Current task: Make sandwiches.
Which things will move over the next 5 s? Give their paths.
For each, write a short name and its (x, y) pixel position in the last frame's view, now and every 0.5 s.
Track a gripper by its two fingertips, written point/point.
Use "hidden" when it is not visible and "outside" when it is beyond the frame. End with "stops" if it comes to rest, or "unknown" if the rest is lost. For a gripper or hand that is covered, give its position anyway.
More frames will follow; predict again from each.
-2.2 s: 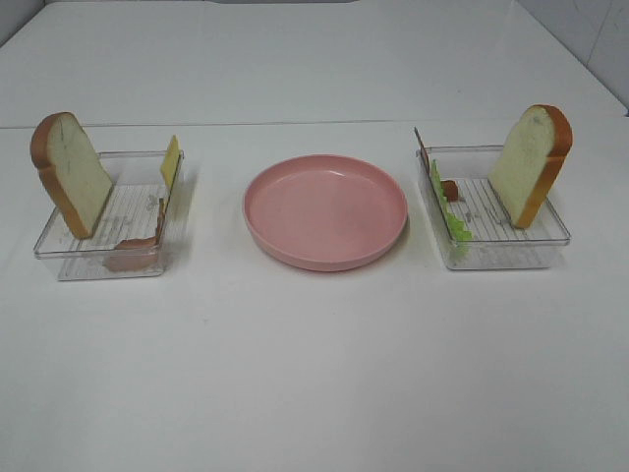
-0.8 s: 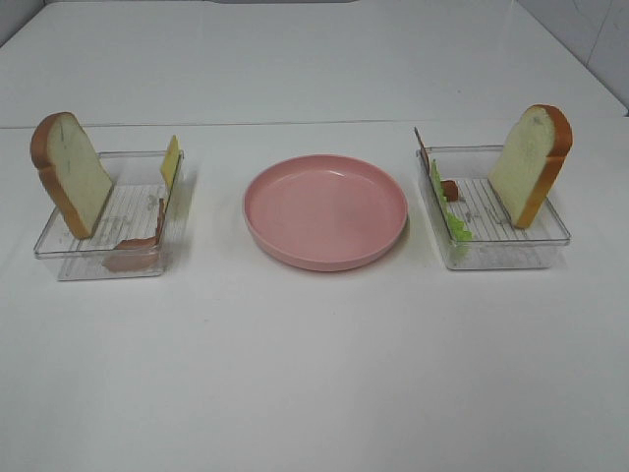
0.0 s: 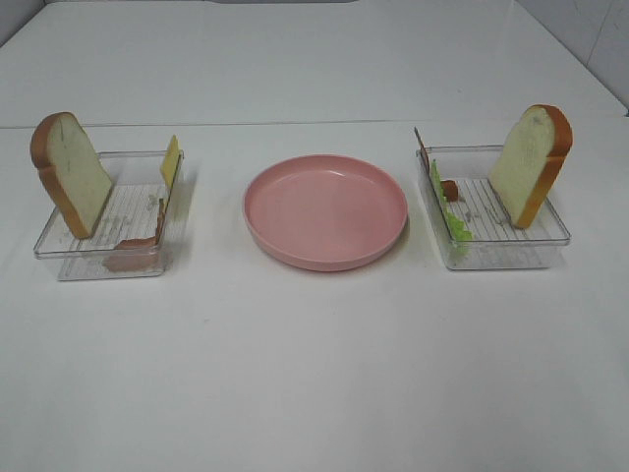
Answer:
white bread slice: (531, 165) (531, 165) (531, 165) (530, 166) (529, 166) (525, 162) (472, 93) (393, 82) (298, 138) (299, 177) (304, 188)
black robot gripper: outside (580, 139)/(627, 133) (543, 106)/(627, 101) (532, 113)/(606, 108) (530, 131)/(579, 125) (524, 144)/(550, 136) (471, 68)/(502, 60) (392, 56)/(425, 48) (297, 117)/(329, 109) (297, 159)/(325, 151) (298, 168)/(332, 160)

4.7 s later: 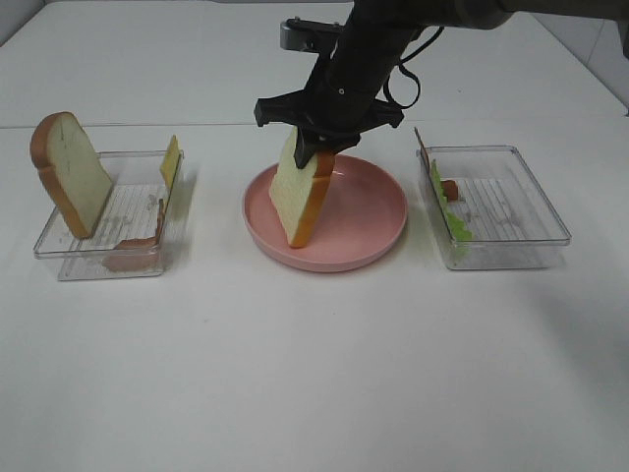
white bread slice: (302, 185) (306, 190) (316, 199) (326, 208) (331, 212) stops
black robot gripper: (300, 167)/(327, 159) (297, 169)/(336, 160) (308, 173)/(354, 158) (321, 176)/(372, 156) (339, 143)/(397, 117) (362, 77)/(427, 46) (399, 67)/(468, 36) (431, 138)/(500, 115) (424, 186)/(490, 168) (414, 203)/(473, 187) (437, 198)/(457, 192)

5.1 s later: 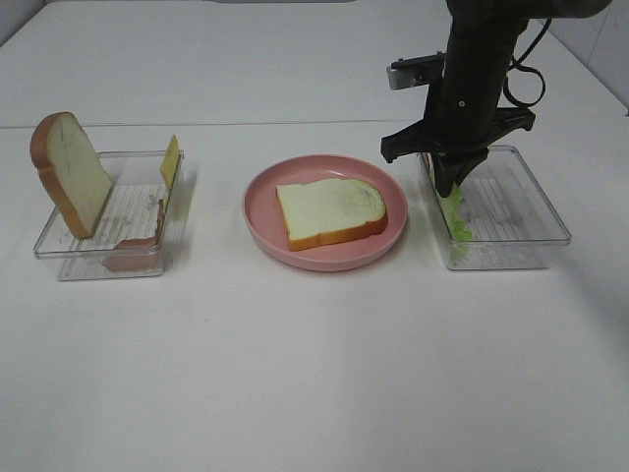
green lettuce leaf: (451, 207) (447, 129) (372, 116) (297, 109) (302, 143) (307, 176) (312, 204) (321, 201) stops
black robot gripper: (443, 197)/(452, 193) (451, 118)/(460, 112) (376, 106)/(385, 100) (302, 101)/(310, 95) (311, 133)/(319, 128) (320, 166)/(328, 160) (327, 196)/(339, 188) (317, 205)/(356, 181) (313, 173)/(377, 133) (348, 84)/(430, 40) (391, 79)/(476, 52)

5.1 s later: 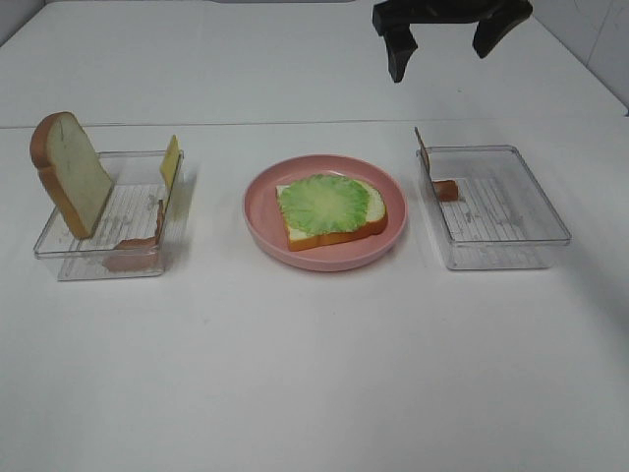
brown bacon strip: (433, 172) (433, 172) (433, 172) (433, 172) (434, 166) (436, 121) (438, 77) (398, 66) (313, 112) (274, 162) (266, 186)
black robot gripper: (397, 82)/(482, 57) (378, 145)/(452, 124) (387, 152)/(445, 134) (398, 155)/(440, 140) (410, 150)/(436, 138) (426, 98)/(443, 90) (442, 46)/(449, 42) (396, 33)/(403, 28) (318, 76)/(326, 70) (275, 128)/(281, 123) (264, 152)/(271, 147)

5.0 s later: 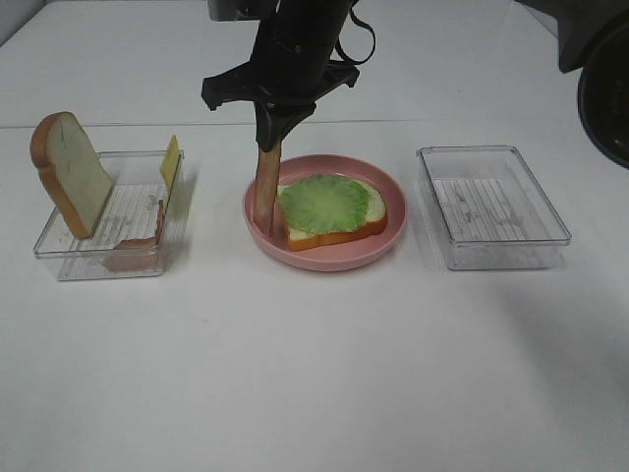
brown bacon strip: (266, 186) (265, 185) (264, 185) (275, 187) (286, 190) (298, 194) (302, 196) stops
black robot gripper: (264, 152)/(271, 147) (261, 154)/(268, 149) (257, 156)/(264, 151) (274, 162)/(281, 157) (295, 168)/(302, 163) (316, 174)/(323, 169) (319, 166)/(346, 148) (323, 128)/(375, 95) (368, 57)/(434, 23) (478, 43)/(540, 12) (594, 75)/(627, 44)

